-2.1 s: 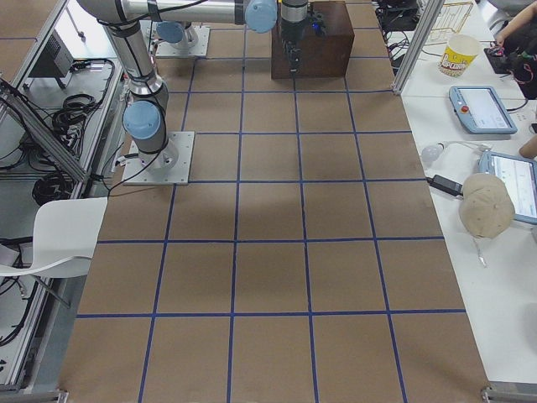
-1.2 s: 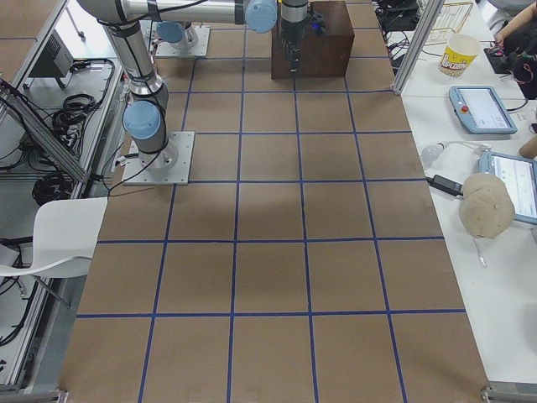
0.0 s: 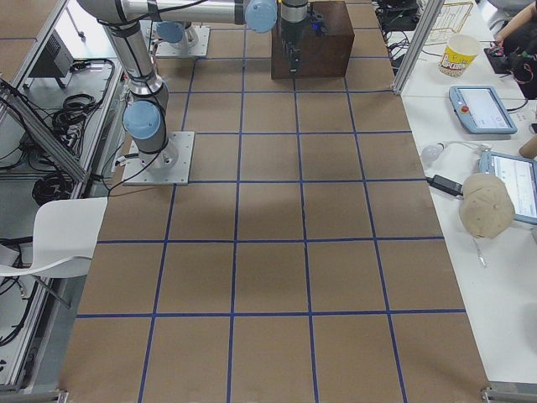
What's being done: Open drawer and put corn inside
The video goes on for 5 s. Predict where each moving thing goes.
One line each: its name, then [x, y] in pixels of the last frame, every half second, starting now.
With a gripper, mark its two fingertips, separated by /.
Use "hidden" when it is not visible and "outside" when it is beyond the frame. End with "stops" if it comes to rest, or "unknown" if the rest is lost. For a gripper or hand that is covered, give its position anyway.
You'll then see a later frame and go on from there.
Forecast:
robot's left gripper: outside/[282, 5] outside/[285, 0] outside outside outside outside [293, 4]/[295, 8] [295, 10]/[296, 13] [295, 14]/[297, 16] stops

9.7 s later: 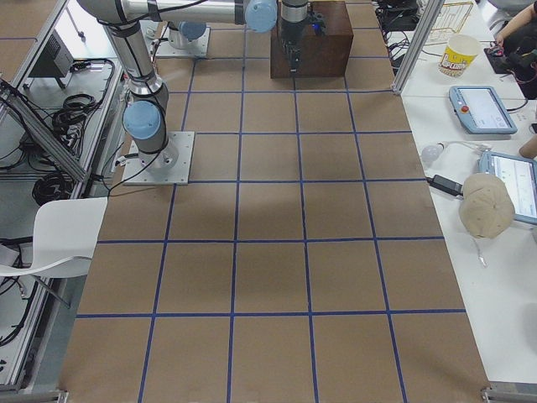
robot's left gripper: [296, 5]/[295, 8] [297, 3]/[296, 7] outside/[295, 0] outside outside/[287, 2] [284, 4]/[287, 10] [285, 8]/[288, 15] [286, 12]/[288, 15] [291, 5]/[292, 6] outside outside

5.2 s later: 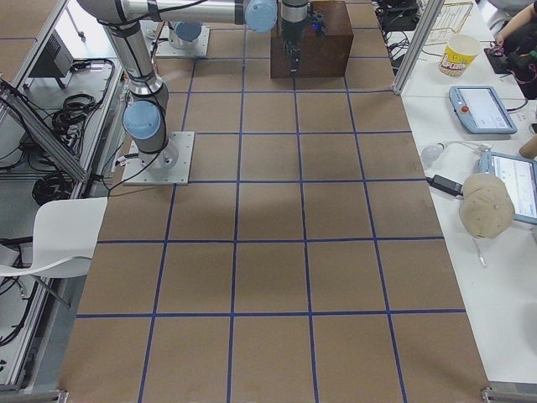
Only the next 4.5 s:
robot's left gripper: outside outside [305, 7]/[305, 8] [302, 15]/[302, 16] [301, 13]/[302, 17] [302, 5]/[303, 11] outside outside outside/[299, 1] outside/[291, 3]

